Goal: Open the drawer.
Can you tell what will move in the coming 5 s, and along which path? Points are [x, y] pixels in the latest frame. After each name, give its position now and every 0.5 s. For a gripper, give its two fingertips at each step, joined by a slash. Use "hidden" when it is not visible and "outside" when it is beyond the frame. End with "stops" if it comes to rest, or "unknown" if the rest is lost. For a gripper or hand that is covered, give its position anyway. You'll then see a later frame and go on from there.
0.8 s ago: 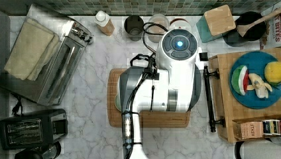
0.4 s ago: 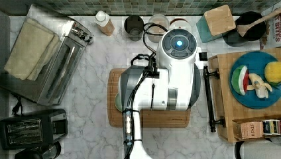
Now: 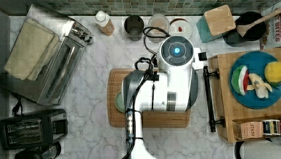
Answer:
wooden drawer with black handle: [241, 97] [241, 97] [241, 97] [241, 97] [241, 97] [241, 97] [241, 97] [240, 97] [240, 97] [238, 97] [224, 99]
gripper: [179, 78]/[161, 66] [182, 88]/[161, 86] [193, 84]/[172, 88] [211, 86]/[191, 90] [218, 92]/[198, 97] [214, 97]/[194, 100] [214, 93]/[194, 94] [212, 94]/[193, 95] [212, 96]/[194, 97] [210, 97]/[192, 98] [193, 98]/[175, 100]

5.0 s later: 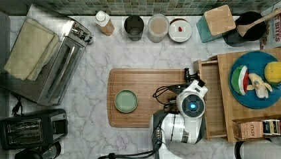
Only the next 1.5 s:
wooden drawer with black handle: [224, 99] [208, 100] [199, 101] [199, 101]
gripper: [193, 98]/[175, 100] [170, 100]/[153, 102] [165, 101]/[148, 103] [165, 102]/[147, 103]

